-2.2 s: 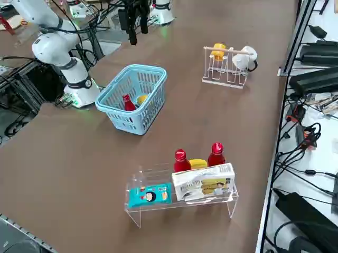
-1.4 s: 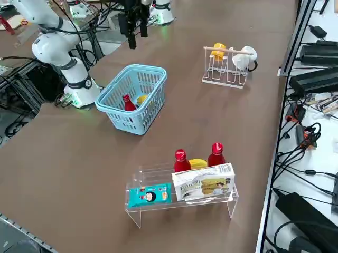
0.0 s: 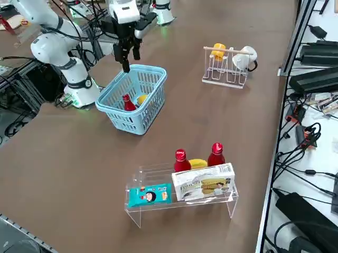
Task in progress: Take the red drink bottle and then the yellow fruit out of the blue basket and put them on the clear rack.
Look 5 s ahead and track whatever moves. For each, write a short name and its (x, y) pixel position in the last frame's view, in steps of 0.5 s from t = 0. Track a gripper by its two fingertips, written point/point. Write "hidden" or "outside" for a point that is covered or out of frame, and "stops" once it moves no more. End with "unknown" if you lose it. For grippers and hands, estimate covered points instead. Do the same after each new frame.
red drink bottle: (130, 109) (130, 109) (130, 109) (130, 109) (130, 109) (130, 109) (130, 109) (130, 109) (130, 109) (129, 104) (127, 96)
gripper: (127, 72)/(138, 59) (124, 86)/(135, 73) (124, 94)/(134, 82) (123, 99)/(131, 88) (124, 101)/(131, 91) (125, 103)/(132, 94) (124, 105)/(131, 96) (124, 105)/(130, 98) (126, 104)/(130, 100) (126, 104)/(130, 99) (122, 91)/(126, 86)

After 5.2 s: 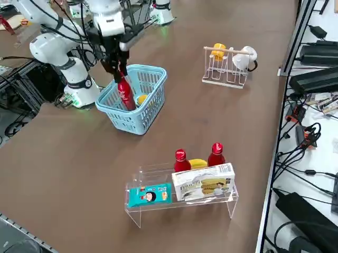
red drink bottle: (126, 93) (128, 86) (130, 80) (131, 99) (132, 126) (132, 154) (136, 157) (140, 160) (142, 165) (141, 168) (141, 169)
gripper: (119, 82)/(124, 77) (117, 62)/(123, 57) (123, 60)/(128, 54) (124, 85)/(127, 78) (126, 111)/(128, 103) (127, 140)/(126, 131) (135, 144)/(133, 135) (134, 151)/(133, 141) (135, 156)/(135, 147) (135, 159)/(135, 149) (135, 162)/(134, 152)

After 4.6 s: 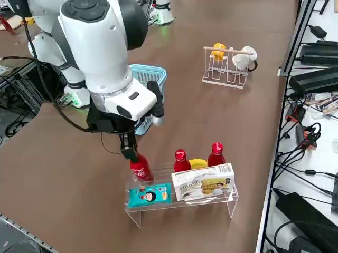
gripper: (135, 160)/(134, 150) (135, 162)/(135, 152) (137, 165)/(136, 152) (137, 167)/(135, 142) (132, 151)/(132, 126) (125, 116)/(131, 93) (129, 92)/(138, 72) (134, 72)/(147, 56) (141, 67)/(153, 53) (146, 69)/(156, 56) (145, 73)/(153, 61)

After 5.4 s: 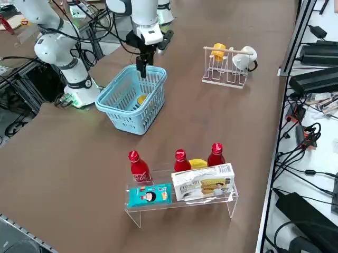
gripper: (144, 77)/(151, 64) (143, 83)/(150, 71) (142, 89)/(149, 77) (141, 93)/(148, 81) (140, 95)/(147, 83) (140, 100)/(147, 88) (139, 103)/(146, 91) (138, 105)/(145, 93) (138, 107)/(145, 96) (138, 109)/(145, 98) (139, 108)/(145, 99)

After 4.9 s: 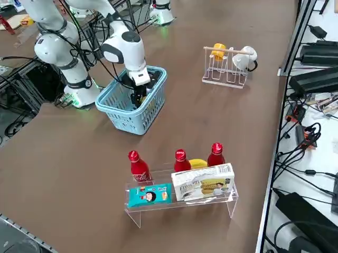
yellow lemon: (143, 100) (144, 100) (145, 100) (145, 101) (146, 101) (146, 98) (145, 94) (142, 86) (136, 74) (138, 90) (140, 105)
gripper: (139, 108)/(145, 99) (139, 109)/(146, 98) (141, 108)/(147, 97) (142, 109)/(149, 98) (143, 109)/(149, 99) (145, 107)/(150, 98) (142, 102)/(147, 92) (136, 94)/(142, 83) (128, 81)/(136, 71) (125, 79)/(135, 68) (128, 103)/(141, 92)

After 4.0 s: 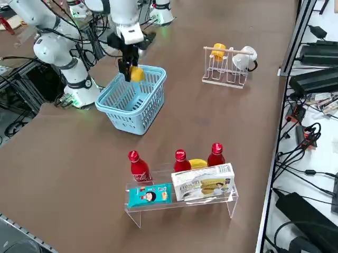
yellow lemon: (136, 74) (138, 90) (140, 105) (144, 121) (150, 138) (153, 148) (156, 153) (158, 156) (159, 159) (159, 160) (161, 162)
gripper: (128, 81)/(136, 71) (125, 79)/(135, 68) (128, 103)/(141, 92) (131, 131)/(146, 120) (140, 146)/(154, 135) (143, 156)/(155, 144) (146, 160)/(157, 148) (149, 163)/(160, 152) (149, 166)/(160, 154) (150, 168)/(159, 156) (151, 170)/(160, 158)

